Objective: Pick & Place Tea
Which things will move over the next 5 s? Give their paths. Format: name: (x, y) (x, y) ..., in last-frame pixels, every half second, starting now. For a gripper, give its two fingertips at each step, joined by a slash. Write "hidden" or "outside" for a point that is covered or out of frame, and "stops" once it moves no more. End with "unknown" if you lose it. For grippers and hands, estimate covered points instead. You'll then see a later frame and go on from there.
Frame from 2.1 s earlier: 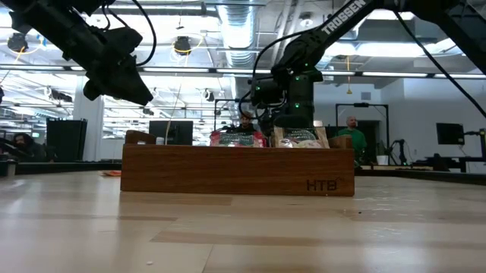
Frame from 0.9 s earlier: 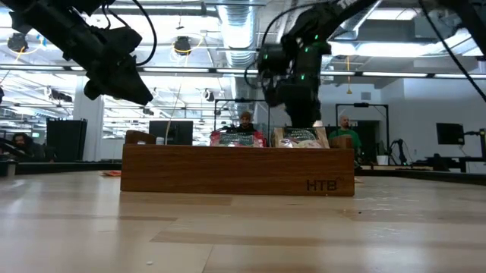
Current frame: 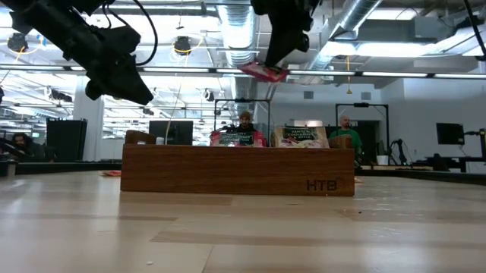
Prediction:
red tea packet: (264, 72) (250, 48) (238, 32) (223, 38) (208, 27) (198, 22) (188, 33) (195, 47) (198, 48) (200, 45) (203, 43)
robot's left gripper: (150, 103)/(153, 99) (170, 69)/(171, 60) (183, 32)/(182, 17) (196, 21)/outside (195, 35)/outside (197, 40)/(194, 5) (195, 50)/(193, 16) (195, 57)/(195, 29) (197, 45)/(197, 44) (196, 36)/(196, 36) (196, 36)/(196, 36)
robot's right gripper: (269, 66)/(269, 66) (260, 45)/(260, 45) (251, 26)/(251, 26) (239, 31)/(239, 31) (223, 25)/(223, 25) (218, 19)/(218, 19) (209, 28)/(209, 28) (208, 30)/(208, 30) (204, 26)/(204, 26) (209, 31)/(209, 31) (217, 17)/(222, 27)

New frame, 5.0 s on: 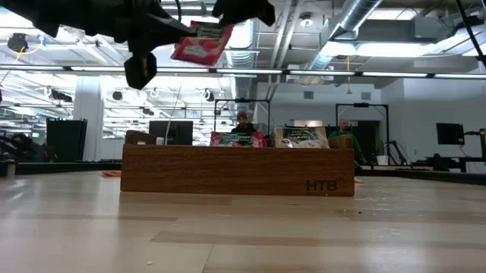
red tea packet: (203, 43) (223, 58) (244, 73) (243, 81) (234, 56) (222, 65) (239, 73) (245, 85) (246, 100) (247, 115) (248, 119)
robot's left gripper: (196, 36)/(196, 36) (219, 44)/(219, 44) (238, 64)/(238, 64) (230, 78)/(230, 78) (227, 41)/(227, 41) (205, 52)/(205, 52) (243, 49)/(243, 49) (239, 88)/(239, 88) (236, 87)/(236, 87) (243, 106)/(243, 106) (243, 107)/(243, 107)
robot's right gripper: (217, 17)/(222, 27) (224, 13)/(227, 21) (271, 31)/(273, 31) (301, 26)/(302, 27) (325, 28)/(325, 31) (324, 31)/(324, 34) (328, 25)/(327, 27) (330, 19)/(329, 22) stops

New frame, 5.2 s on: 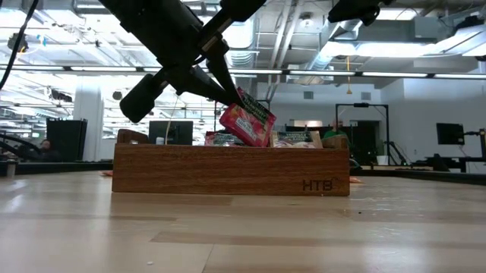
red tea packet: (248, 119) (249, 118) (249, 118) (249, 118) (248, 120) (245, 124) (242, 127) (237, 137) (234, 145) stops
robot's left gripper: (243, 107)/(243, 107) (245, 106)/(245, 106) (246, 106)/(246, 106) (246, 105)/(246, 105) (245, 104)/(245, 104) (244, 104)/(246, 102) (239, 108)/(249, 99) (235, 99)/(245, 91) (242, 100)/(252, 92) (230, 133)/(240, 128) (232, 115)/(241, 110)

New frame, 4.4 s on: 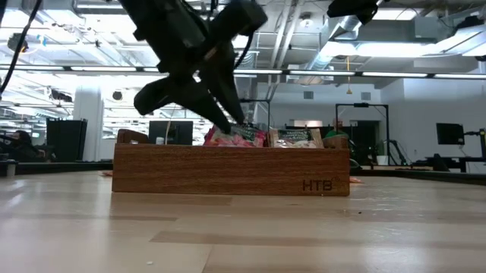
robot's left gripper: (233, 128)/(243, 122) (234, 114)/(243, 108) (228, 120)/(237, 114) (221, 132)/(231, 127) (216, 136)/(226, 132) (216, 130)/(226, 125) (172, 88)/(177, 89) (116, 85)/(120, 85) (94, 95)/(98, 90) (88, 108)/(90, 101) (126, 112)/(129, 106)
robot's right gripper: (330, 12)/(328, 15) (330, 12)/(328, 15) (328, 9)/(327, 12) (327, 7)/(325, 11) (325, 5)/(324, 9) (325, 5)/(324, 9) (325, 14)/(324, 17) (323, 42)/(323, 45) (314, 79)/(315, 81) (315, 111)/(316, 112) (322, 114)/(325, 117)

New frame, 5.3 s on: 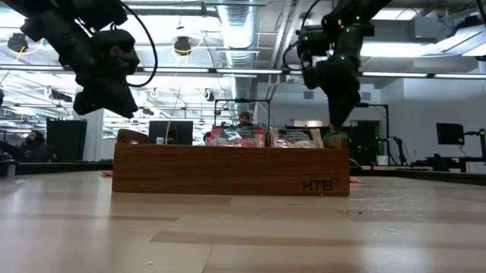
orange tea packet: (342, 180) (342, 180) (342, 180) (342, 180) (342, 180) (342, 180) (343, 179) (344, 178) (353, 178) (334, 151) (308, 119)
robot's left gripper: (134, 117)/(137, 111) (137, 114)/(140, 109) (134, 86)/(136, 79) (128, 108)/(129, 101) (127, 108)/(128, 101) (126, 109)/(128, 102) (126, 111)/(127, 103) (125, 112)/(126, 105) (124, 113)/(126, 106) (124, 113)/(126, 105) (139, 79)/(140, 69)
robot's right gripper: (331, 124)/(336, 128) (338, 136)/(340, 138) (332, 135)/(335, 138) (337, 140)/(340, 143) (339, 166)/(341, 168) (337, 169)/(339, 169) (345, 185)/(346, 184) (349, 185)/(349, 185) (353, 183)/(353, 183) (351, 157)/(351, 157) (326, 123)/(326, 123)

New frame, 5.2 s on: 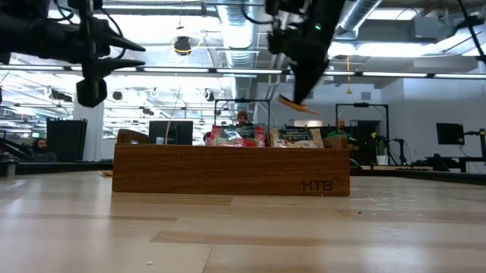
orange tea packet: (298, 105) (235, 74) (225, 64) (228, 61) (234, 64) (235, 64) (236, 65) (238, 66) (245, 67) (248, 69) (250, 70)
robot's left gripper: (146, 62)/(146, 52) (172, 36)/(172, 25) (196, 40)/(198, 30) (212, 41)/(215, 30) (211, 48)/(214, 38) (211, 49)/(214, 39) (211, 49)/(214, 39) (211, 49)/(215, 39) (212, 49)/(216, 39) (217, 47)/(220, 36) (219, 51)/(222, 41)
robot's right gripper: (298, 109)/(298, 109) (233, 77)/(233, 77) (231, 66)/(231, 66) (231, 66)/(231, 66) (238, 70)/(238, 70) (237, 69)/(237, 69) (237, 70)/(237, 70) (239, 71)/(239, 71) (241, 70)/(241, 70) (248, 73)/(248, 73) (251, 74)/(251, 74)

